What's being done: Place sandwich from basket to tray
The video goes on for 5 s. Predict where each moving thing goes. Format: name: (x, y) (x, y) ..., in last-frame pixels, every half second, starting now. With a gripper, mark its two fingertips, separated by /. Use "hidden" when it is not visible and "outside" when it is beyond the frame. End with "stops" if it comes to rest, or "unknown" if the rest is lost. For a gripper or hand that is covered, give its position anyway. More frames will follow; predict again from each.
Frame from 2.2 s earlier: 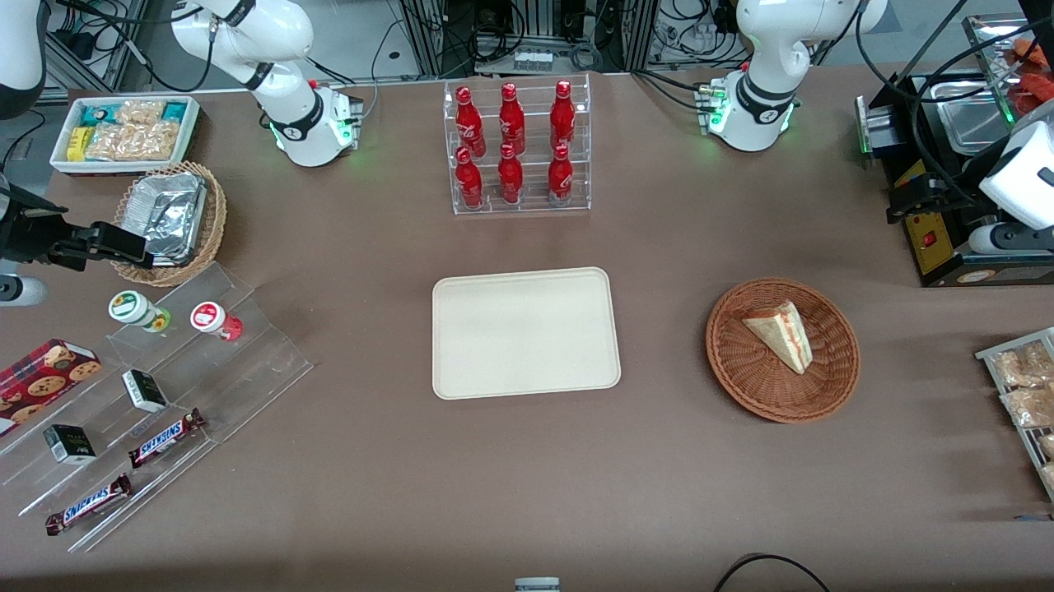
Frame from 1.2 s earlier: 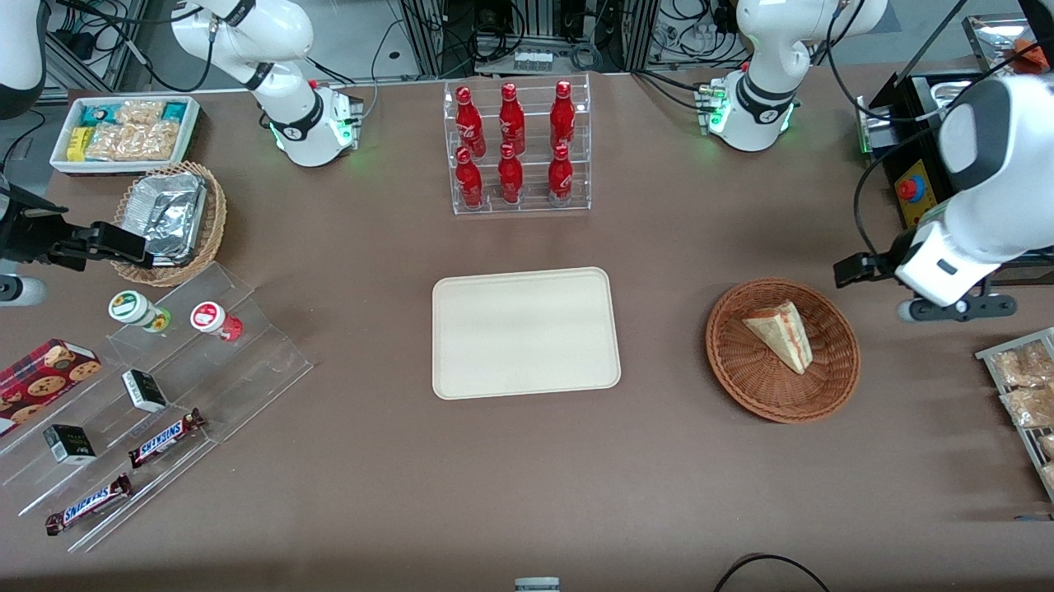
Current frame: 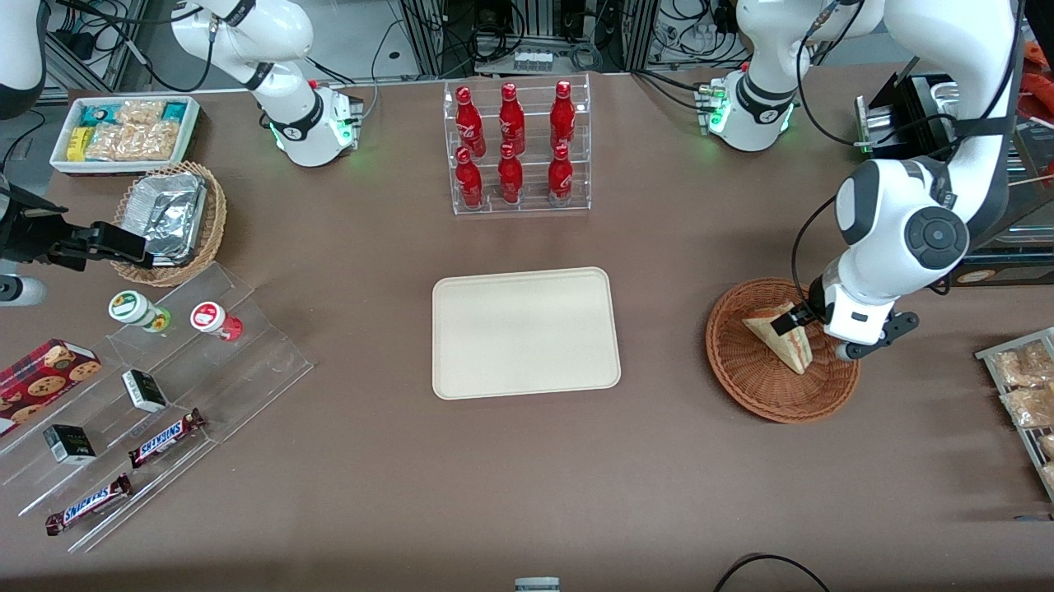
triangular sandwich: (782, 334) (782, 334) (782, 334) (784, 335) (786, 336) (782, 337) (727, 336) (659, 335) (591, 334) (544, 331) (536, 331)
gripper: (779, 329)/(819, 306) (775, 330)/(812, 307) (769, 328)/(804, 306) (763, 332)/(796, 311) (772, 329)/(785, 320) (777, 324)/(785, 320) (728, 320)/(736, 318) (644, 309)/(653, 308) (579, 314)/(588, 313) (535, 309)/(544, 309) (528, 310)/(536, 309)

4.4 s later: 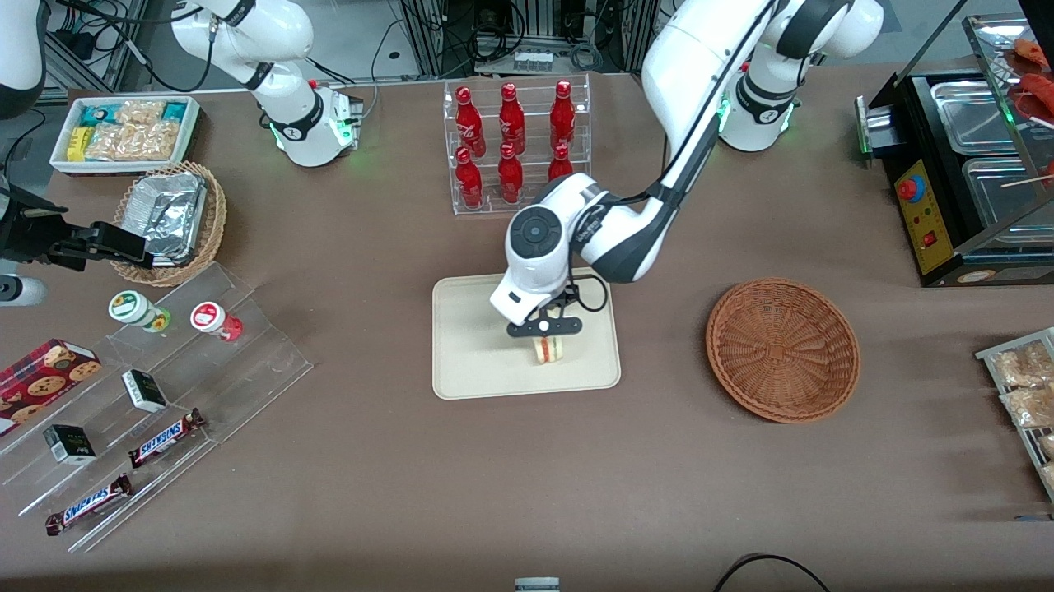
gripper: (540, 310)/(549, 309) (527, 309)/(535, 308) (528, 314)/(536, 313) (528, 318)/(536, 317) (527, 320)/(538, 319) (508, 323)/(548, 317) (506, 308)/(554, 301) (556, 302)/(612, 297) (666, 311)/(727, 309) (754, 302)/(816, 304) (805, 265)/(868, 270)

